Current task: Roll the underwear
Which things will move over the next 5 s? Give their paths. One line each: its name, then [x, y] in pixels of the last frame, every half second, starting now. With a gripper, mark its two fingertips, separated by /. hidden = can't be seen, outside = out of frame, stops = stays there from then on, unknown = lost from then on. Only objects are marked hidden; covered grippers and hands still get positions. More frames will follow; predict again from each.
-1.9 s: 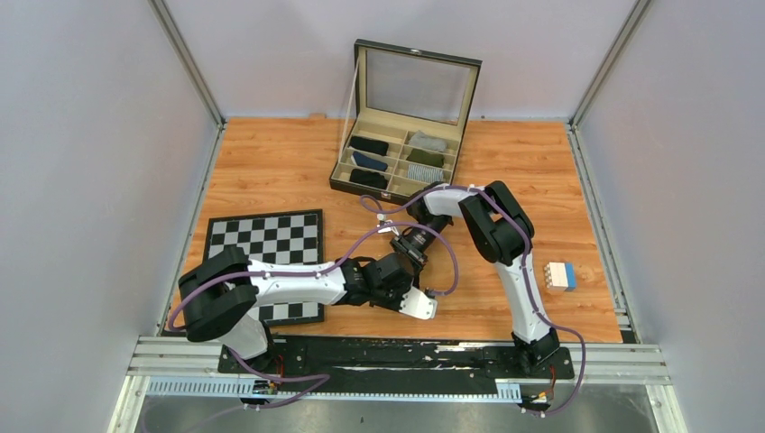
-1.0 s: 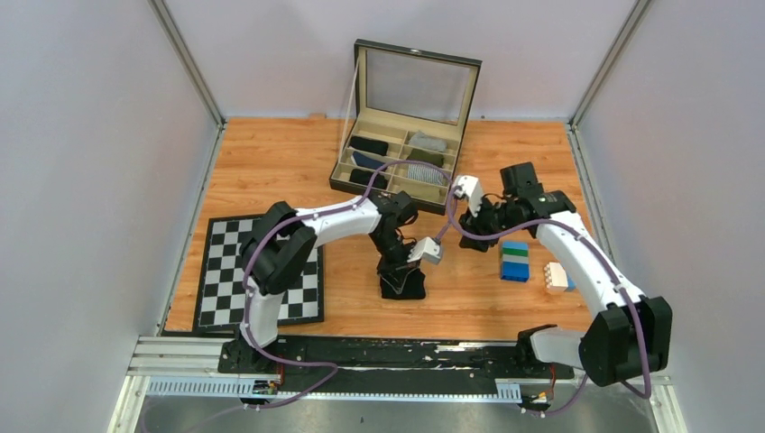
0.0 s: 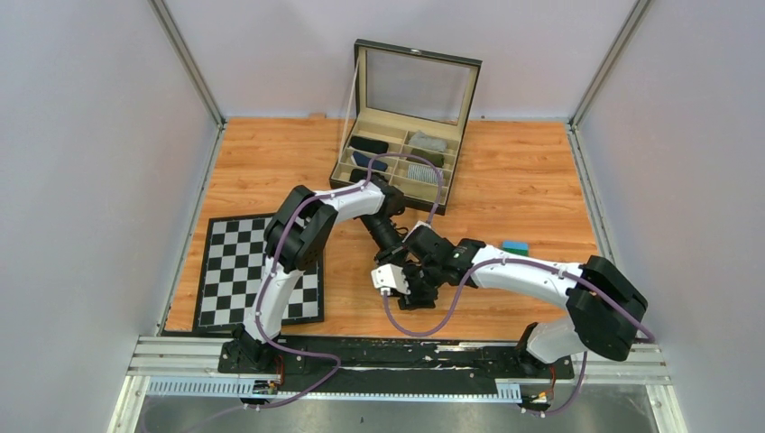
robot's left gripper: [400, 289]/[400, 289] [399, 289]/[399, 289] [397, 290]/[397, 290] [381, 248]/[385, 253] [351, 220]/[356, 249] [393, 263]/[385, 287] [395, 274]/[392, 283] [400, 279]/[400, 279] [404, 276]/[404, 276] stops
robot's right gripper: [409, 308]/[404, 291] [409, 298]/[405, 280] [407, 307]/[403, 287] [402, 293]/[401, 290] [400, 284]/[401, 282] [401, 282]/[401, 281] [401, 282]/[402, 282] [444, 218]/[455, 201] [470, 235]/[480, 211] [425, 287]/[421, 271] [419, 295]/[412, 270]

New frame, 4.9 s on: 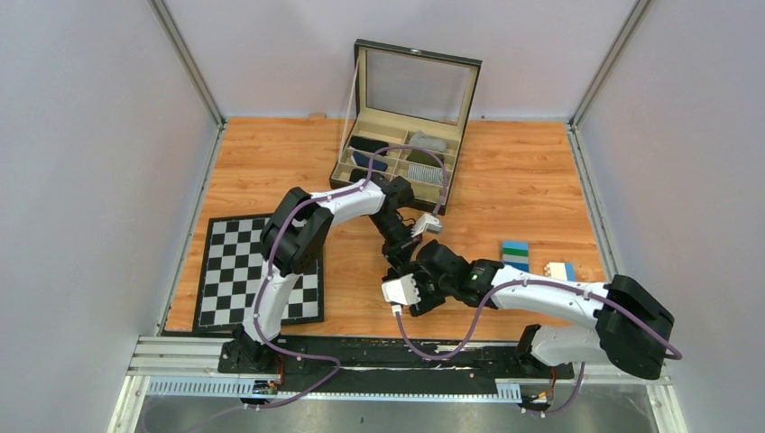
black underwear: [404, 276] [404, 276] [404, 275] [424, 216] hidden hidden hidden [378, 146] [379, 148] [384, 159] [386, 167]
compartment box with glass lid: [405, 129] [405, 129] [405, 129] [405, 129] [405, 129] [405, 129] [405, 129] [405, 129] [406, 132] [408, 152] [410, 161]
robot's left gripper: [406, 278]/[406, 278] [405, 277]/[405, 278] [348, 207]/[360, 230] [284, 225]/[306, 255] [260, 231]/[290, 255] [260, 233]/[291, 256] [263, 233]/[293, 256] [264, 232]/[294, 256] [266, 233]/[296, 256] stops
robot's right gripper: [419, 294]/[413, 271] [413, 283]/[411, 277] [406, 280]/[404, 273] [425, 227]/[424, 220] [443, 133]/[445, 126] [406, 119]/[408, 112] [390, 137]/[391, 131] [396, 139]/[398, 133] [395, 146]/[396, 140] [396, 167]/[397, 161] [395, 178]/[396, 172]

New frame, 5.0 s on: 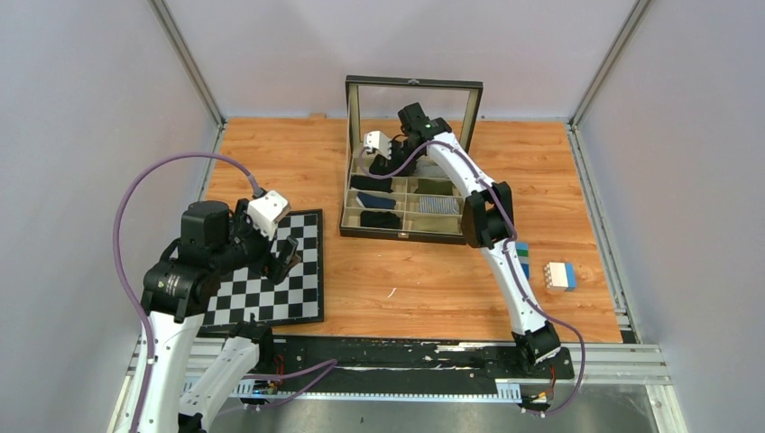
black underwear: [386, 166] [393, 173] [396, 178] stops
compartment box with glass lid: [410, 160] [414, 169] [415, 173] stops
robot's right gripper: [395, 178]/[396, 172] [399, 184]/[400, 174] [403, 187]/[403, 182] [406, 190]/[408, 174] [399, 168]/[399, 167] [390, 179]/[391, 179] [391, 182]/[391, 181] [402, 170]/[403, 169] [412, 179]/[412, 178] [411, 179]/[411, 178] [407, 185]/[407, 185]

